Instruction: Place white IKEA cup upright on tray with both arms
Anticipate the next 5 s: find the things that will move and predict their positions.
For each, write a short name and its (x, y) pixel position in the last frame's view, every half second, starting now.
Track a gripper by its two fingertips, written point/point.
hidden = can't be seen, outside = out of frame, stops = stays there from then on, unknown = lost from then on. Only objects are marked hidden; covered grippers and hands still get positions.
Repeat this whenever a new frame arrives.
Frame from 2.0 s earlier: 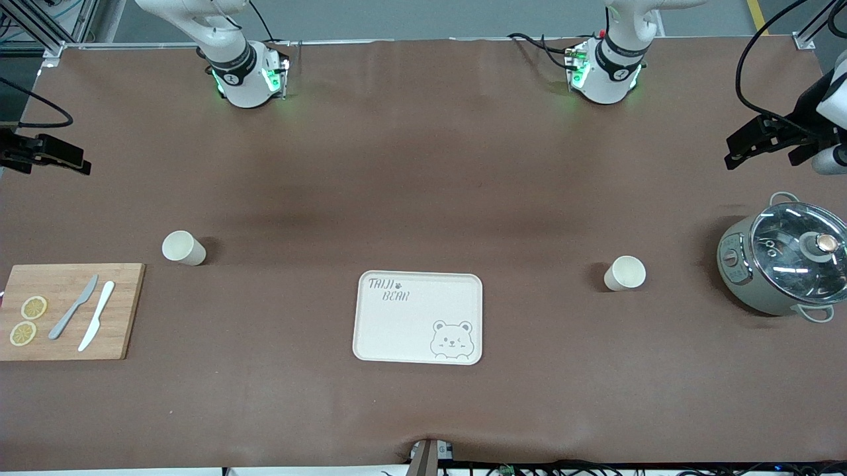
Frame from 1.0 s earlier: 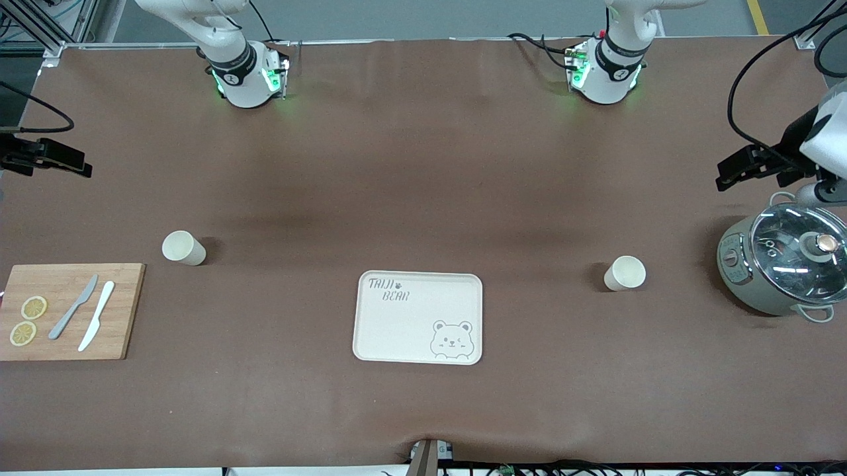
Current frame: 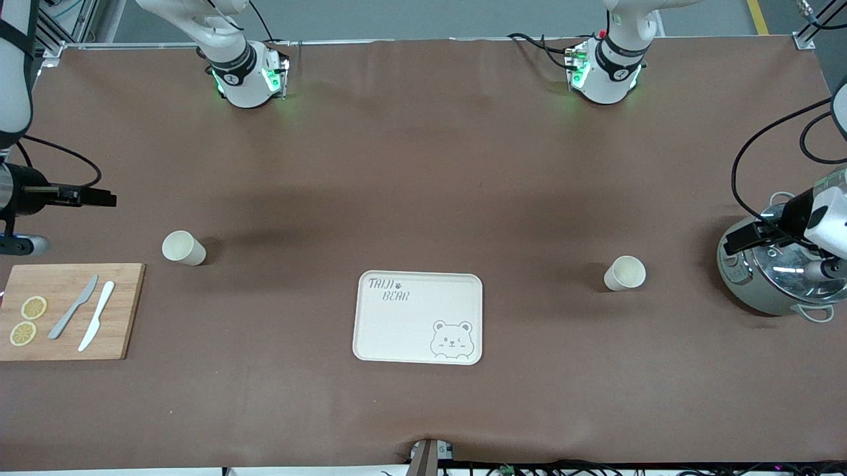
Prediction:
white cup: (184, 249) (184, 249) (184, 249) (184, 249) (184, 249) (184, 249) (183, 246) (181, 243) (180, 239) (196, 241) (232, 250)
white cup: (625, 274) (625, 274) (625, 274) (625, 274) (625, 274) (625, 274) (621, 275) (615, 276) (608, 277) (577, 268) (539, 268)
robot's left gripper: (729, 251)/(777, 243) (717, 276)/(762, 270) (676, 280)/(717, 275) (655, 279)/(692, 274) (650, 279)/(686, 275) (642, 279)/(677, 275) (633, 277)/(660, 274) (641, 277)/(643, 277) (623, 278)/(624, 278) (591, 268)/(593, 267) (545, 258)/(546, 258)
robot's right gripper: (65, 197)/(112, 200) (84, 217)/(128, 221) (95, 227)/(136, 231) (110, 232)/(149, 236) (114, 242)/(151, 248) (139, 244)/(171, 249) (160, 243)/(173, 245) (173, 245)/(174, 245) (165, 237)/(166, 237) (181, 238)/(182, 238) (219, 241)/(220, 241)

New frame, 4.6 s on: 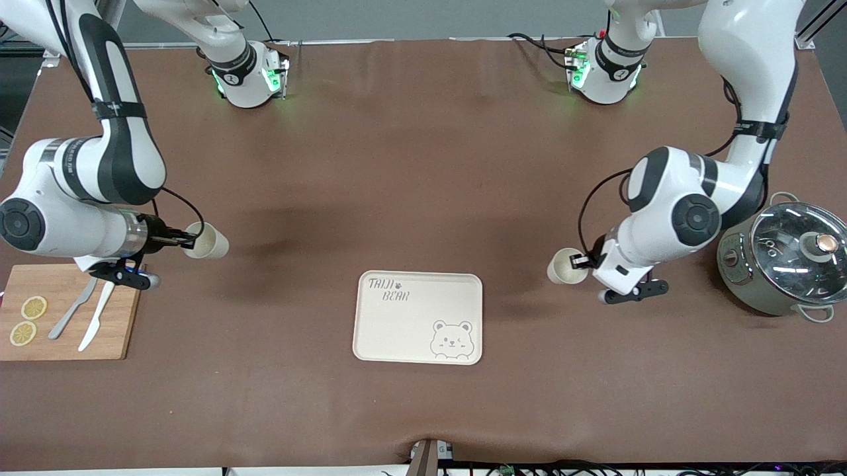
white cup: (206, 242) (241, 252) (275, 263) (311, 277) (347, 294) (368, 300) (373, 298) stops
white cup: (568, 267) (529, 269) (490, 270) (467, 282) (463, 300) (460, 307) stops
robot's left gripper: (580, 265)/(581, 265) (533, 256)/(534, 256) (489, 255)/(490, 254) (478, 281)/(480, 280) (477, 303)/(479, 302) (470, 307)/(476, 306) (458, 313)/(489, 307) (462, 310)/(499, 303) (479, 301)/(518, 293) (530, 285)/(573, 276) (587, 261)/(635, 255)
robot's right gripper: (192, 238)/(193, 239) (229, 241)/(230, 241) (261, 249)/(262, 250) (300, 272)/(301, 273) (341, 288)/(342, 289) (362, 294)/(362, 295) (367, 291)/(367, 292) (366, 282)/(377, 295) (334, 260)/(358, 290) (248, 244)/(276, 278) (163, 221)/(199, 247)

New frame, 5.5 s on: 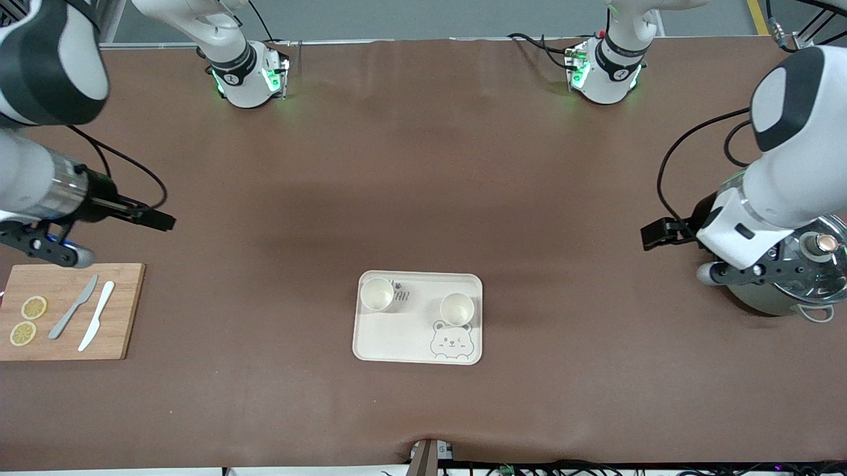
robot's left gripper: (647, 245)/(697, 243) (674, 217)/(728, 213) (689, 190)/(745, 186) (700, 191)/(759, 187) (702, 182)/(763, 178) (710, 146)/(770, 145) (718, 141)/(777, 140) stops
robot's right gripper: (125, 207)/(169, 224) (48, 192)/(95, 198) (39, 170)/(88, 175) (33, 171)/(83, 174) (13, 169)/(70, 174) (20, 166)/(77, 171) (21, 165)/(77, 170) stops

